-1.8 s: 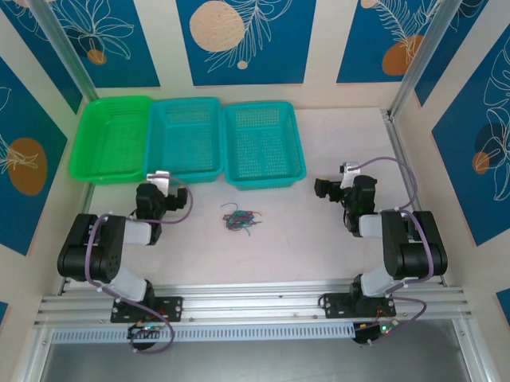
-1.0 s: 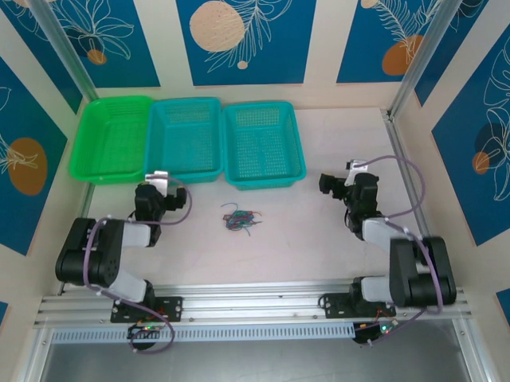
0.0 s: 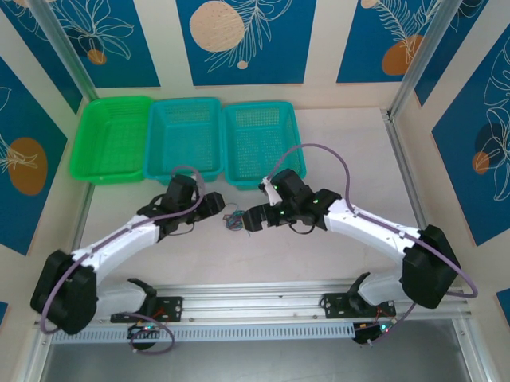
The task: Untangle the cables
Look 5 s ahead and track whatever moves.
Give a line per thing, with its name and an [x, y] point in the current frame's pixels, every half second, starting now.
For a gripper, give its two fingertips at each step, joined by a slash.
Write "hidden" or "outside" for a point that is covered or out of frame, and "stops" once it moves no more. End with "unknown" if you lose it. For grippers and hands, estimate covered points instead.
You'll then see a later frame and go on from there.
tangle of red, green and blue cables: [241, 220] [241, 220] [243, 223] [245, 227] [247, 217] [249, 208] [252, 198] [251, 201] [245, 208] [247, 215] [252, 231]
thin blue cable: [239, 218] [239, 218] [242, 221] [245, 224] [247, 216] [249, 207] [252, 198] [251, 202] [245, 208] [247, 215] [252, 231]
robot's left gripper: [207, 209]/[222, 202] [218, 211]/[229, 204] [203, 206]/[217, 198] [197, 215]/[213, 205] [232, 224]/[241, 217] [239, 203]/[239, 202] [249, 185]/[250, 185] [250, 185]/[256, 189] [225, 181]/[240, 185] [241, 194]/[241, 194] [241, 218]/[242, 218]
robot's right gripper: [247, 221]/[270, 214] [244, 225]/[267, 218] [237, 222]/[243, 219] [254, 238]/[254, 238] [248, 238]/[248, 238] [249, 223]/[264, 212] [257, 209]/[264, 199] [258, 200]/[258, 199] [251, 213]/[252, 211] [250, 212]/[251, 210] [253, 233]/[255, 231]

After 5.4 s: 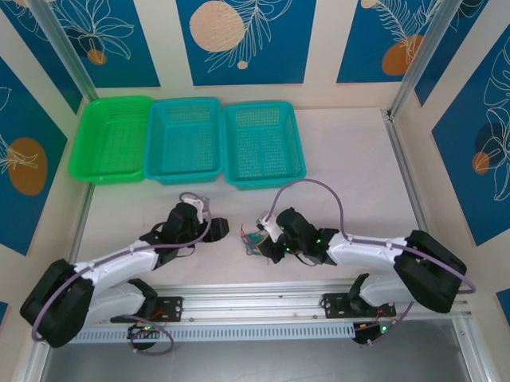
tangle of red, green and blue cables: [256, 243] [263, 222] [270, 201] [273, 190] [279, 193] [291, 205] [291, 222] [283, 238] [279, 232] [302, 221] [289, 220]
thin blue cable: [256, 243] [262, 223] [269, 202] [271, 191] [277, 194] [282, 203] [278, 217] [269, 232] [265, 226] [286, 216] [272, 217]
robot's left gripper: [213, 224]/[227, 223] [208, 223]/[222, 222] [234, 203]/[245, 212] [257, 194]/[266, 214] [260, 192]/[260, 192] [245, 196]/[245, 196] [233, 194]/[233, 194] [228, 209]/[228, 209] [220, 208]/[220, 208] [167, 206]/[167, 206] [206, 218]/[213, 221]
robot's right gripper: [259, 245]/[261, 243] [264, 223]/[265, 222] [278, 187]/[279, 189] [275, 188]/[275, 190] [279, 188]/[280, 190] [299, 206]/[299, 208] [309, 233]/[313, 238] [280, 222]/[303, 224] [276, 229]/[287, 226] [305, 214]/[306, 214] [293, 217]/[293, 217]

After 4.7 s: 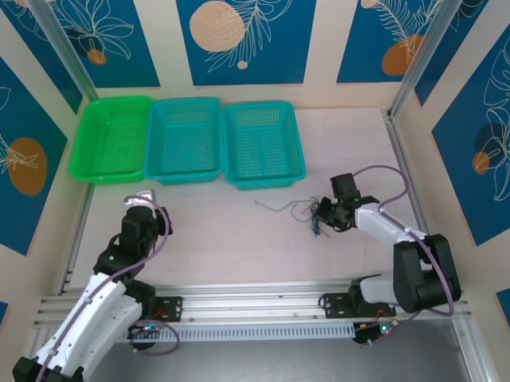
tangle of red, green and blue cables: [314, 216] [278, 223] [266, 227] [272, 226] [301, 227] [275, 226] [263, 226] [257, 219] [251, 212] [249, 218] [249, 228]
thin blue cable: [296, 211] [261, 222] [251, 233] [258, 228] [282, 216] [260, 228] [249, 233] [245, 226] [241, 219] [238, 225] [235, 236]
robot's left gripper: [162, 209]/[162, 209] [223, 216]/[230, 225] [244, 224]/[249, 233] [237, 213]/[237, 213] [205, 200]/[205, 200] [240, 212]/[248, 224] [250, 218]/[250, 218] [247, 220]/[248, 220] [237, 209]/[237, 209] [236, 221]/[236, 221] [241, 225]/[241, 225]
robot's right gripper: [320, 216]/[321, 216] [277, 223]/[278, 223] [265, 224]/[266, 224] [266, 214]/[266, 214] [312, 222]/[312, 222] [275, 221]/[275, 220] [266, 224]/[268, 224] [258, 231]/[268, 226] [296, 231]/[299, 231] [268, 227]/[281, 221] [259, 241]/[271, 218]

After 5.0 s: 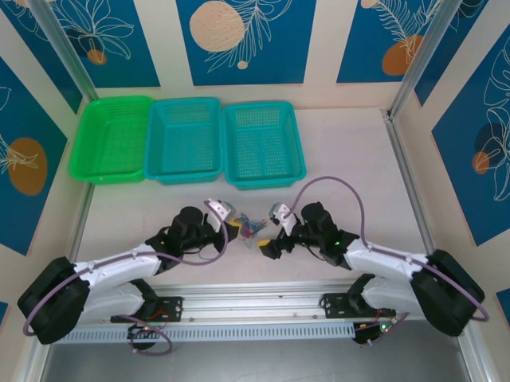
tangle of red, green and blue cables: [249, 228] [242, 226] [261, 212] [298, 210] [276, 210] [263, 216] [267, 217] [269, 221] [217, 237] [221, 239] [240, 237]
thin blue cable: [235, 236] [232, 231] [244, 213] [283, 206] [261, 209] [249, 215] [250, 219] [249, 222] [209, 236] [211, 233] [217, 223]
robot's left gripper: [241, 225]/[241, 225] [235, 224]/[235, 224] [198, 210]/[198, 210] [180, 202]/[180, 202] [222, 212]/[233, 225] [217, 196]/[231, 211] [221, 205]/[221, 205] [215, 211]/[216, 211] [212, 208]/[213, 208] [212, 197]/[212, 197] [209, 192]/[209, 192]
robot's right gripper: [259, 241]/[271, 219] [249, 227]/[249, 226] [271, 213]/[273, 212] [326, 212]/[327, 214] [295, 206]/[296, 206] [283, 212]/[284, 211] [286, 209]/[287, 209] [308, 211]/[310, 213] [288, 227]/[299, 229] [232, 249]/[243, 229] [225, 247]/[231, 236]

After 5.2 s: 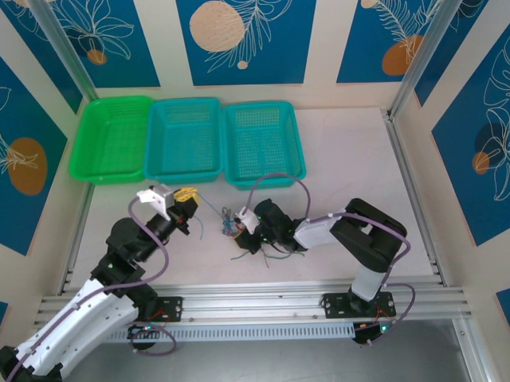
tangle of red, green and blue cables: [244, 237] [274, 228] [305, 220] [308, 215] [300, 208] [291, 207] [282, 212] [275, 227] [267, 242] [265, 245] [288, 226]
thin blue cable: [217, 220] [225, 213] [234, 206] [234, 206] [236, 220] [229, 221] [227, 226] [225, 234] [223, 243] [222, 244] [227, 227]
robot's left gripper: [196, 189]/[196, 189] [157, 196]/[157, 196] [167, 200]/[168, 200] [180, 202]/[181, 202] [186, 196]/[196, 200] [246, 206]/[255, 212] [251, 205]/[251, 205] [248, 221]/[248, 221] [246, 224]/[246, 225] [245, 224]/[245, 224] [230, 218]/[230, 218]
robot's right gripper: [235, 239]/[236, 237] [282, 202]/[283, 202] [305, 206]/[306, 207] [299, 213]/[300, 213] [300, 199]/[302, 199] [287, 202]/[289, 202] [279, 206]/[281, 206] [276, 221]/[290, 216] [255, 203]/[270, 202] [253, 213]/[257, 213] [302, 195]/[302, 195]

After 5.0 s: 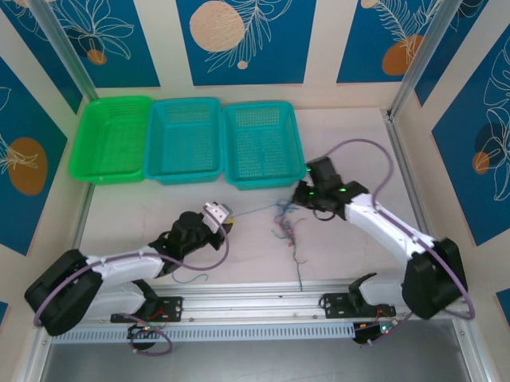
tangle of red, green and blue cables: [288, 226] [342, 219] [324, 219] [320, 221] [320, 223] [308, 223] [288, 217] [280, 208] [280, 210] [308, 214] [298, 231]
thin blue cable: [227, 227] [184, 242] [211, 162] [235, 129] [256, 151] [261, 156] stops
robot's left gripper: [231, 218]/[231, 219] [200, 210]/[200, 210] [209, 116]/[209, 116] [254, 29]/[254, 29] [251, 111]/[271, 119] [235, 82]/[263, 96] [228, 179]/[244, 199] [256, 212]/[270, 226] [276, 218]/[279, 221] [271, 219]/[271, 219] [266, 222]/[266, 222]
robot's right gripper: [297, 196]/[297, 196] [367, 193]/[367, 193] [340, 192]/[340, 193] [341, 194]/[342, 194] [341, 196]/[342, 197] [327, 195]/[328, 195] [299, 190]/[299, 191] [293, 179]/[293, 179] [294, 180]/[294, 180] [341, 190]/[341, 190] [310, 205]/[328, 212]

